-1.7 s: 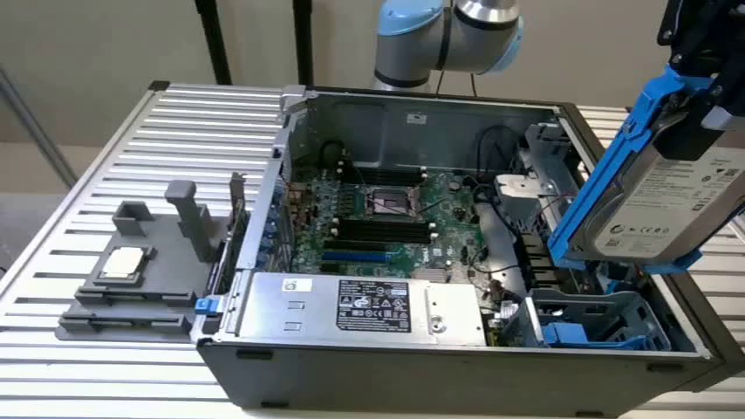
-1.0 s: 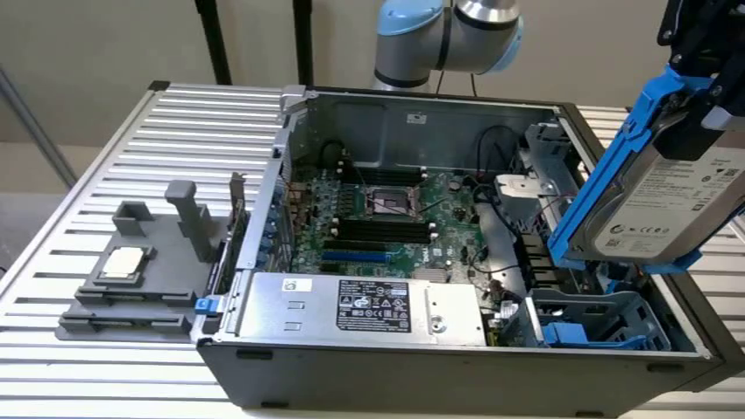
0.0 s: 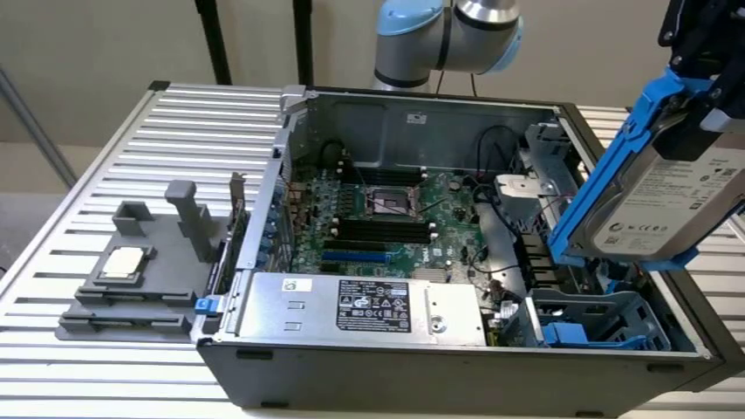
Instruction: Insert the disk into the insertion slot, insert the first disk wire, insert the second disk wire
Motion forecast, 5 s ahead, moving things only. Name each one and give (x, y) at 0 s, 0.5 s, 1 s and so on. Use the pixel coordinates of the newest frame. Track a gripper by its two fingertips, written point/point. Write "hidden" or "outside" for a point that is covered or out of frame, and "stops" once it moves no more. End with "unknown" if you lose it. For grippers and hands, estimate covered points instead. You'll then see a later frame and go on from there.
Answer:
hard disk in blue caddy: (668, 182) (673, 192) (673, 203) (669, 214) (665, 224) (660, 232) (655, 239) (652, 245) (649, 250) (646, 255) (643, 259)
gripper: (656, 129)/(675, 151) (666, 134)/(685, 156) (668, 150)/(687, 174) (663, 163)/(681, 187) (660, 176)/(677, 200) (656, 189)/(673, 214) (652, 197)/(668, 222) (651, 202)/(666, 228) (649, 208)/(664, 234) (646, 214)/(661, 240) (642, 219)/(656, 245)

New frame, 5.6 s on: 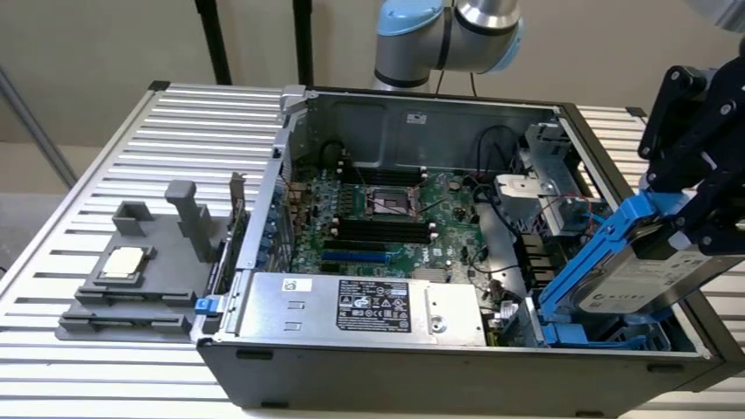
hard disk in blue caddy: (640, 262) (639, 263) (637, 263) (636, 262) (636, 262) (635, 263) (634, 263) (633, 265) (631, 266) stops
gripper: (638, 223)/(652, 249) (637, 224)/(651, 250) (635, 224)/(650, 250) (633, 224)/(648, 250) (634, 224)/(648, 250) (634, 225)/(648, 251) (633, 226)/(647, 252) (631, 228)/(645, 254) (629, 230)/(642, 256) (626, 232)/(640, 258) (623, 234)/(637, 260)

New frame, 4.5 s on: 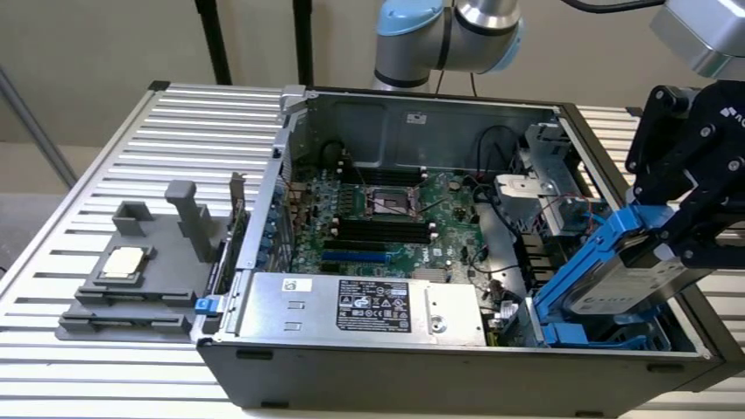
hard disk in blue caddy: (629, 268) (626, 269) (625, 270) (623, 270) (621, 268) (612, 286) (602, 306) (599, 309) (596, 312) (593, 315) (591, 317)
gripper: (626, 232)/(640, 258) (623, 234)/(637, 260) (622, 236)/(635, 262) (620, 236)/(633, 261) (617, 232)/(631, 257) (615, 230)/(629, 254) (613, 225)/(631, 257) stops

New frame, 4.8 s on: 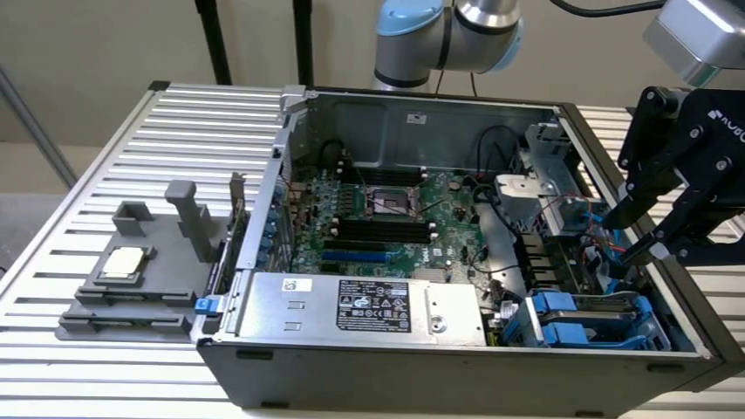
gripper: (619, 225)/(637, 257) (619, 225)/(637, 257) (625, 225)/(643, 257) (647, 229)/(666, 261) (663, 236)/(683, 267) (659, 242)/(679, 273) (654, 248)/(673, 279) (649, 254)/(667, 284) (644, 259)/(661, 289) (637, 263)/(654, 293) (627, 266)/(643, 295)

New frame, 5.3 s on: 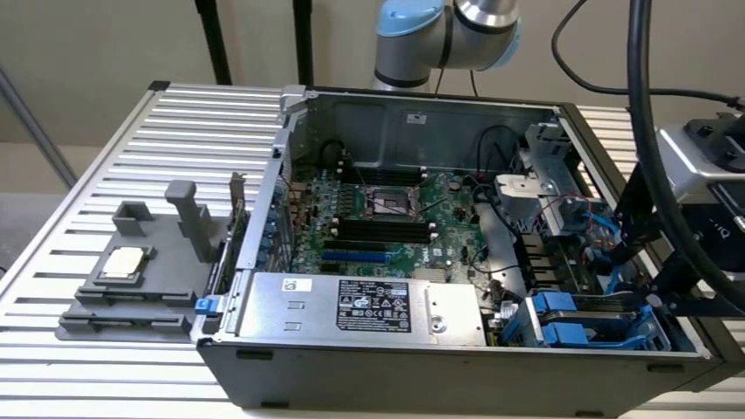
gripper: (620, 267)/(636, 297) (612, 257)/(637, 304) (605, 253)/(634, 307) (602, 255)/(631, 309) (615, 259)/(645, 314) (627, 264)/(658, 318) (629, 272)/(656, 320) (635, 283)/(652, 311) (636, 282)/(652, 310) (633, 277)/(648, 305) (632, 273)/(647, 301)

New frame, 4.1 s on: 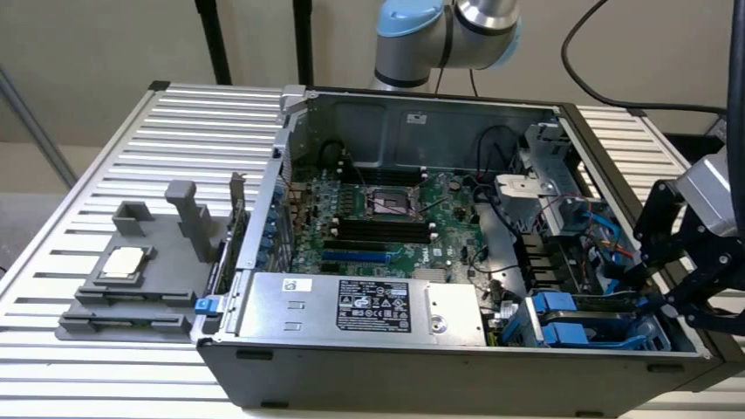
gripper: (635, 282)/(651, 310) (632, 276)/(648, 303) (632, 273)/(647, 301) (635, 277)/(650, 305) (636, 277)/(652, 306) (633, 277)/(649, 305) (634, 282)/(645, 301) (637, 286)/(644, 298) stops

